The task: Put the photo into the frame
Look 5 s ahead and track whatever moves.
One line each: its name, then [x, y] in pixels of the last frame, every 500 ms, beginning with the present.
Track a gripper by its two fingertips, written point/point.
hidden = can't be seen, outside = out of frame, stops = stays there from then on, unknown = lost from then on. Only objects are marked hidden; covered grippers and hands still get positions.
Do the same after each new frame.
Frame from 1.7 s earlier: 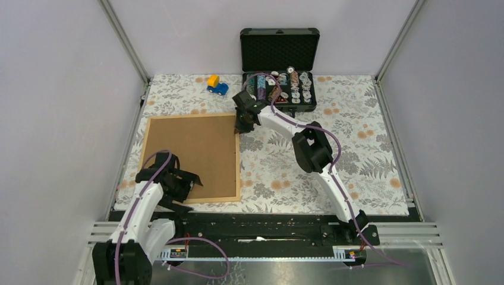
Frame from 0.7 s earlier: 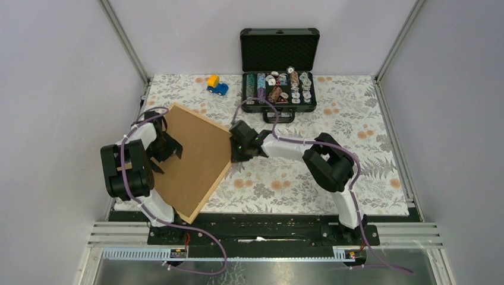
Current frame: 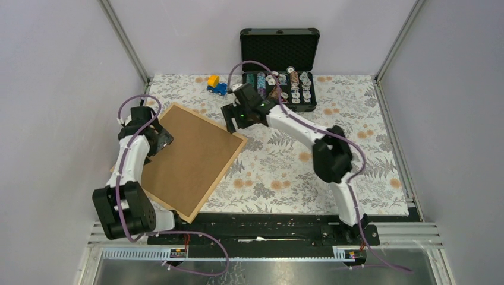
wooden picture frame with brown backing: [182, 157] [187, 152] [193, 148] [195, 146] [193, 149] [190, 151] [190, 152] [192, 155] [193, 159] [196, 164] [198, 168]
blue and yellow toy truck: [217, 85] [218, 85] [219, 84] [221, 84] [226, 84] [230, 84] stops
robot's left gripper: [150, 160]/[167, 144] [155, 161]/[173, 146] [155, 138]/[174, 124] [191, 125]/[206, 113] [196, 120]/[210, 108] [194, 124]/[208, 113] [180, 110]/[193, 97] [180, 115]/[192, 102] [180, 120]/[195, 109] [179, 126]/[195, 116] [179, 134]/[197, 125]
robot's right gripper: [227, 130]/[243, 123] [229, 135]/[235, 131] [243, 138]/[247, 137] [248, 157]/[251, 157] [234, 169]/[246, 170] [230, 130]/[243, 129] [232, 130]/[238, 129] [233, 133]/[237, 132] [234, 134]/[238, 134] [234, 135]/[238, 135] [243, 146]/[249, 147]

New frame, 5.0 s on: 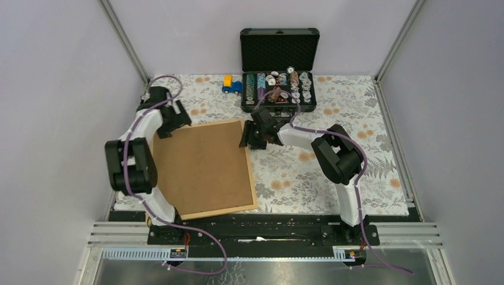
wooden picture frame with brown backing: [198, 168] [198, 168] [198, 168] [198, 168] [198, 168] [198, 168] [198, 168] [198, 168] [198, 169] [193, 165] [180, 152]
robot's left gripper: [170, 135]/[188, 125] [141, 162]/[156, 147] [201, 137]/[218, 128] [217, 149]/[232, 140] [217, 149]/[232, 139] [217, 149]/[232, 139] [217, 149]/[232, 139] [217, 149]/[232, 139] [210, 149]/[227, 140] [203, 142]/[221, 133] [201, 137]/[220, 130]
robot's right gripper: [240, 145]/[251, 148] [247, 138]/[254, 138] [245, 138]/[254, 138] [243, 135]/[249, 135] [243, 134]/[247, 135] [242, 135]/[247, 135] [240, 137]/[246, 136] [238, 137]/[252, 137] [242, 142]/[250, 140] [247, 148]/[247, 148] [240, 161]/[240, 161]

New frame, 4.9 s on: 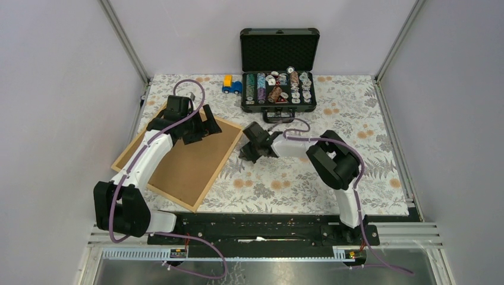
wooden picture frame with brown backing: [180, 152] [180, 152] [180, 152] [184, 153] [191, 154] [191, 154] [194, 150] stops
robot's left gripper: [201, 138]/[220, 130] [202, 135]/[221, 128] [199, 132]/[218, 125] [203, 135]/[221, 127] [205, 149]/[222, 139] [203, 141]/[220, 132] [214, 144]/[229, 133] [218, 141]/[233, 131] [234, 127]/[245, 116] [224, 132]/[234, 119] [219, 135]/[230, 122]
robot's right gripper: [240, 157]/[240, 157] [234, 141]/[254, 144] [228, 128]/[241, 122] [242, 132]/[242, 132] [250, 157]/[260, 158] [241, 150]/[250, 147] [249, 159]/[249, 159] [245, 164]/[257, 166] [239, 143]/[248, 144] [239, 143]/[247, 144] [238, 151]/[242, 151]

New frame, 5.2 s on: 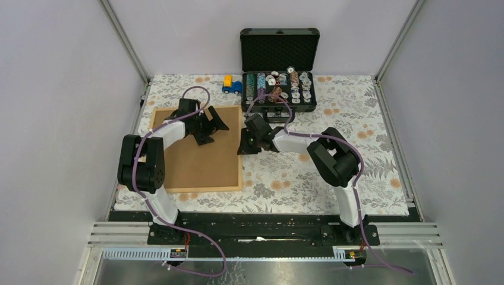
wooden picture frame with brown backing: [194, 149] [201, 165] [201, 165] [201, 165] [201, 165] [200, 165] [197, 161] [195, 158] [194, 157] [194, 157] [193, 162]
robot's left gripper: [213, 139]/[227, 128] [153, 138]/[166, 123] [153, 144]/[166, 129] [154, 145]/[166, 129] [154, 144]/[166, 129] [155, 144]/[167, 129] [155, 138]/[166, 123] [152, 135]/[164, 122] [152, 135]/[163, 122] [151, 135]/[163, 122] [148, 139]/[162, 125]
robot's right gripper: [239, 155]/[243, 156] [246, 168]/[257, 169] [243, 145]/[251, 147] [244, 144]/[252, 146] [243, 142]/[248, 144] [241, 144]/[246, 145] [236, 139]/[240, 141] [233, 136]/[237, 138] stops

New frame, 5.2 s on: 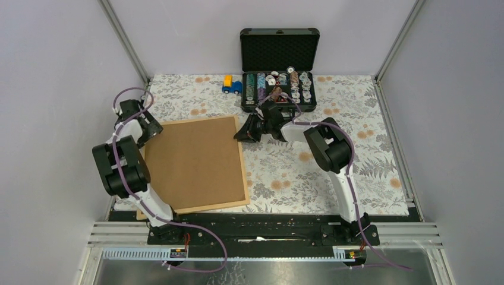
wooden picture frame with brown backing: [193, 165] [191, 165] [189, 166] [188, 166] [188, 166] [189, 166] [191, 165] [190, 161] [189, 155] [192, 154] [196, 154]
robot's left gripper: [143, 146]/[160, 132] [173, 144]/[189, 131] [138, 151]/[153, 135] [137, 162]/[151, 146] [132, 164]/[147, 148] [137, 164]/[152, 149] [141, 162]/[155, 147] [141, 158]/[155, 145] [142, 153]/[156, 140] [149, 145]/[162, 134] [151, 147]/[166, 136]
robot's right gripper: [232, 137]/[235, 140] [220, 137]/[223, 140] [224, 142]/[232, 146] [225, 144]/[234, 147] [224, 142]/[234, 145] [225, 141]/[233, 144] [226, 141]/[235, 143] [220, 134]/[228, 136] [220, 132]/[228, 134] [226, 137]/[234, 136] [229, 142]/[237, 138]

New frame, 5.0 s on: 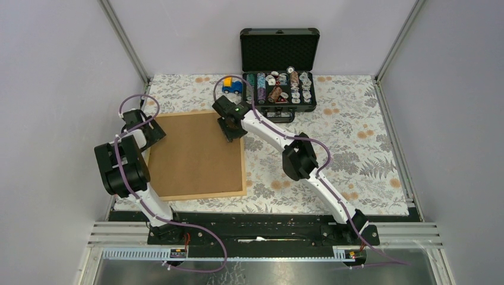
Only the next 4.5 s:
wooden picture frame with brown backing: [196, 154] [197, 154] [212, 154] [213, 154] [206, 158] [199, 163] [199, 163] [199, 163] [195, 165] [191, 168]
robot's left gripper: [151, 147]/[166, 136] [152, 148]/[167, 138] [164, 163]/[182, 153] [160, 148]/[177, 135] [194, 122]/[212, 114] [231, 120]/[249, 120] [227, 121]/[241, 120] [225, 123]/[238, 122] [224, 124]/[231, 124] [215, 121]/[230, 121]
robot's right gripper: [229, 142]/[237, 138] [229, 144]/[238, 139] [230, 155]/[246, 150] [256, 144]/[270, 145] [247, 164]/[258, 166] [260, 150]/[272, 154] [259, 151]/[270, 156] [253, 150]/[264, 153] [247, 152]/[259, 153] [243, 148]/[255, 149]

